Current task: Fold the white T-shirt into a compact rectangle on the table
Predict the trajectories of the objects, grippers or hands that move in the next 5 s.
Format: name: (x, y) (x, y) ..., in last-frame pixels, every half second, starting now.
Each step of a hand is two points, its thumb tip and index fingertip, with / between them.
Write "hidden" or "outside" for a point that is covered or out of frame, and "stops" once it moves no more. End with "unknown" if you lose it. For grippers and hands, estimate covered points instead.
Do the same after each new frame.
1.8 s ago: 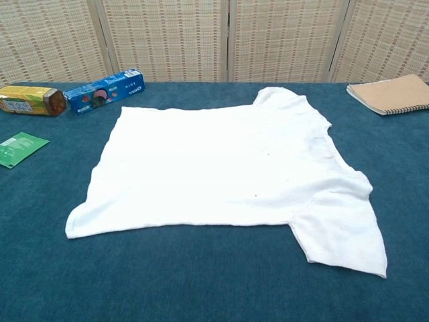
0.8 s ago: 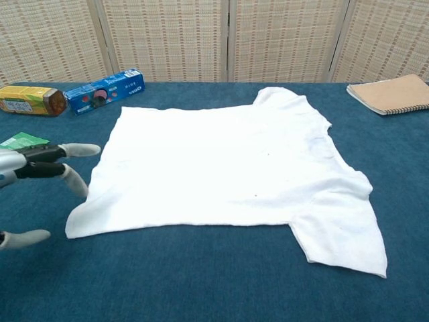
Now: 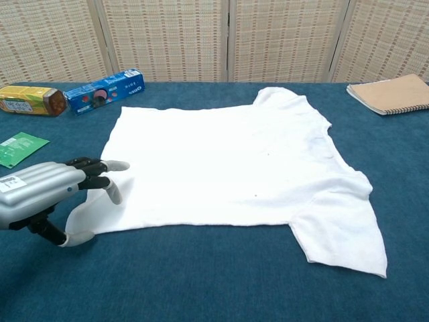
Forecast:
left robot hand: (92, 235)/(119, 202) (92, 238)/(117, 207) (94, 233)/(117, 204) (95, 222)/(115, 203) (94, 208)/(108, 202) (94, 196)/(104, 194) (90, 192)/(98, 189) (86, 192)/(94, 189) (84, 193)/(92, 190) stops
right robot hand: outside outside outside outside outside outside (428, 205)/(394, 170) (406, 213)/(372, 180) (387, 226)/(353, 195) (381, 229)/(345, 199) (369, 222)/(337, 199)

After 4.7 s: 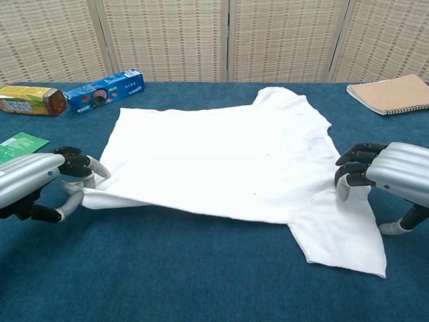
white T-shirt: (236, 170) (235, 170) (233, 171) (227, 174) (224, 192) (213, 215) (206, 228) (202, 227) (204, 228) stops
left robot hand: (82, 193)/(90, 190) (81, 194)/(89, 191) (75, 190)/(83, 187) (60, 180)/(70, 179) (20, 185)/(35, 186) outside outside outside outside outside outside
right robot hand: (380, 229)/(343, 199) (366, 219)/(338, 201) (362, 215)/(351, 209) (350, 217)/(340, 211) (368, 229)/(353, 221) (414, 264)/(403, 254) outside (428, 278)/(419, 267) outside outside outside

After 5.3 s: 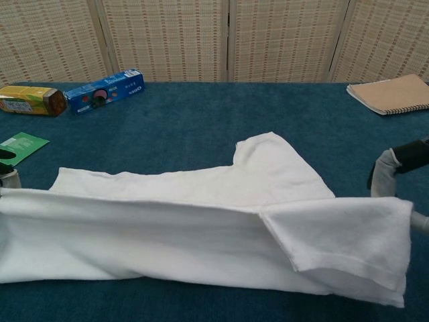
white T-shirt: (206, 229) (202, 218) (195, 210) (193, 206) stops
left robot hand: (1, 195)/(13, 195) (38, 177)/(46, 178) (57, 168)/(63, 168) (60, 165)/(66, 165) (58, 170)/(72, 157) (42, 166)/(68, 128) (28, 155)/(53, 112) (18, 147)/(41, 101) (10, 139)/(31, 90) (0, 131)/(11, 81) outside
right robot hand: (399, 214)/(384, 205) (365, 184)/(354, 176) (339, 169)/(330, 161) (333, 164)/(325, 156) (326, 159)/(319, 152) (317, 152)/(310, 144) (315, 147)/(308, 141) (316, 149)/(309, 143) (314, 154)/(308, 148) (318, 169)/(297, 109) (318, 185)/(299, 156)

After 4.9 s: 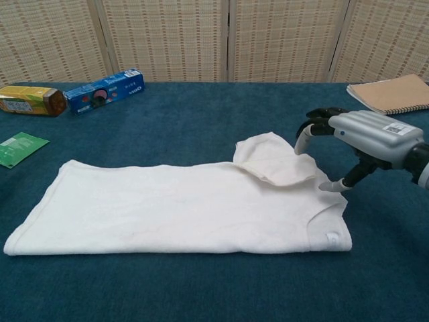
left robot hand: outside outside outside outside outside outside outside (2, 170)/(44, 132) (31, 200)/(76, 164) (34, 207)/(78, 173) (41, 209)/(85, 177)
right robot hand: (320, 187)/(298, 153) (309, 177)/(304, 164) (302, 158)/(309, 153) (293, 140)/(297, 127) (285, 131)/(274, 82) (306, 110)/(289, 61) (390, 98)/(369, 56) (428, 101)/(412, 52) outside outside outside

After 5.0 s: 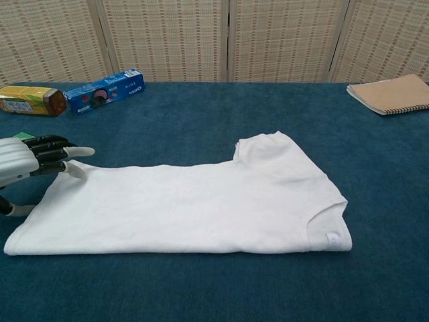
white T-shirt: (193, 204) (193, 204) (193, 204) (194, 204) (200, 202) (205, 199) (188, 193) (153, 193) (125, 199) (135, 203) (165, 205)
left robot hand: (40, 209)/(85, 176) (45, 207)/(90, 181) (46, 203)/(76, 191) (51, 200)/(71, 192) (77, 186)/(95, 181) (96, 164)/(117, 157) (51, 143)/(76, 136) (4, 138)/(28, 131) outside (38, 152)/(62, 150) (102, 163)/(119, 161)

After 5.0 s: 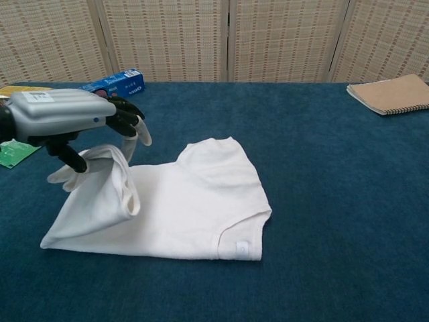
white T-shirt: (168, 205) (176, 205) (178, 206) (182, 206) stops
left robot hand: (107, 164)/(125, 162) (162, 177)/(176, 172) (193, 185)/(206, 179) (212, 188)/(223, 181) (224, 191)/(238, 178) (227, 196)/(263, 159) (225, 198)/(269, 146) (199, 222)/(248, 170) (202, 228)/(247, 176) (213, 217)/(252, 166) (214, 198)/(252, 148)

